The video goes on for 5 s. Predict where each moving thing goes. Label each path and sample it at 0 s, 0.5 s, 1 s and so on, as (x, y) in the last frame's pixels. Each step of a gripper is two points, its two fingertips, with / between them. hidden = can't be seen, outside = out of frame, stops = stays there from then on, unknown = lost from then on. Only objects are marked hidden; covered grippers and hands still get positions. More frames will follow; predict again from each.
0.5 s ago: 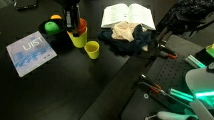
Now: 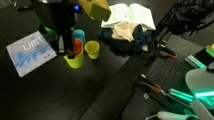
orange cup: (74, 50) (75, 56) (76, 62) (78, 65) (82, 64) (83, 65) (84, 65) (81, 63) (75, 56) (67, 39) (65, 41)
yellow cup: (74, 57) (76, 61) (77, 65) (79, 67) (83, 66) (84, 67) (84, 67) (83, 66) (79, 64) stops
gripper: (72, 56)/(72, 58) (78, 69)/(78, 70) (80, 73)/(80, 74) (81, 69)/(81, 70) (85, 68)/(85, 69) (85, 66)/(87, 73) (86, 69)/(86, 70) (83, 68)/(84, 68) (77, 62)/(77, 62) (67, 43)/(67, 44) (70, 39)/(71, 39)

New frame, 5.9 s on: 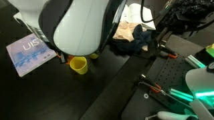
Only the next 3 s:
gripper: (67, 59)/(67, 60) (65, 59)/(65, 60) (62, 54)/(64, 61) (58, 47)/(60, 62) (55, 34)/(57, 49) (56, 22)/(56, 40) (60, 23)/(60, 41)

